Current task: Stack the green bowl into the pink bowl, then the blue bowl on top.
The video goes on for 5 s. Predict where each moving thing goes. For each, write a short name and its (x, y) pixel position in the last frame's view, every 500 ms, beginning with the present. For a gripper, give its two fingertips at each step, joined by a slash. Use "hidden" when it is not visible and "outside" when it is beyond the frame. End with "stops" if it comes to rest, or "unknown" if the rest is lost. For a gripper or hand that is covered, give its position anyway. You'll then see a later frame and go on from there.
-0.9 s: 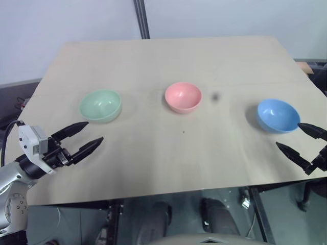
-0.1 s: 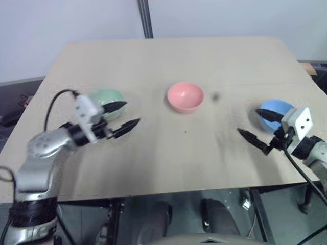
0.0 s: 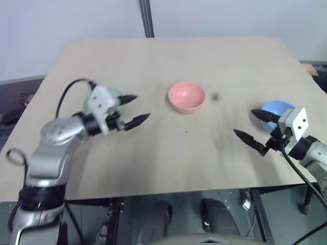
pink bowl: (185, 97) (185, 97) (185, 108) (186, 119) (186, 126) (186, 126) (186, 126) (186, 126) (186, 126) (187, 128) (186, 125)
green bowl: (101, 106) (101, 106) (101, 106) (101, 106) (101, 106) (100, 104) (99, 101) (114, 98) (176, 100) (187, 125) (187, 122)
left gripper: (137, 96)/(150, 114) (180, 100)/(179, 118) (179, 108)/(175, 127) (178, 116)/(171, 136) (161, 110)/(156, 131) (142, 109)/(141, 124) (124, 109)/(125, 117) (125, 110)/(127, 114) (175, 116)/(173, 123) (180, 120)/(172, 141) (165, 115)/(165, 140)
right gripper: (251, 111)/(234, 129) (252, 114)/(232, 133) (255, 118)/(234, 137) (258, 122)/(237, 141) (253, 123)/(234, 143) (238, 114)/(222, 137) (222, 106)/(210, 132) (218, 103)/(206, 130) (237, 113)/(221, 135) (253, 119)/(234, 138) (266, 116)/(247, 126)

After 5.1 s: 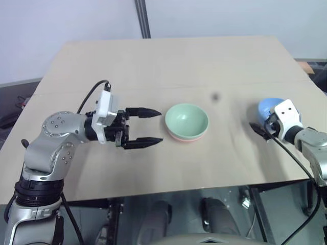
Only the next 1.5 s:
blue bowl: (279, 116) (284, 110) (201, 103) (187, 119)
left gripper: (161, 114)/(163, 139) (161, 110)/(166, 138) (147, 105)/(159, 123) (146, 107)/(159, 125)
right gripper: (269, 115)/(249, 123) (267, 115)/(262, 118) (198, 115)/(189, 122) (191, 101)/(181, 128)

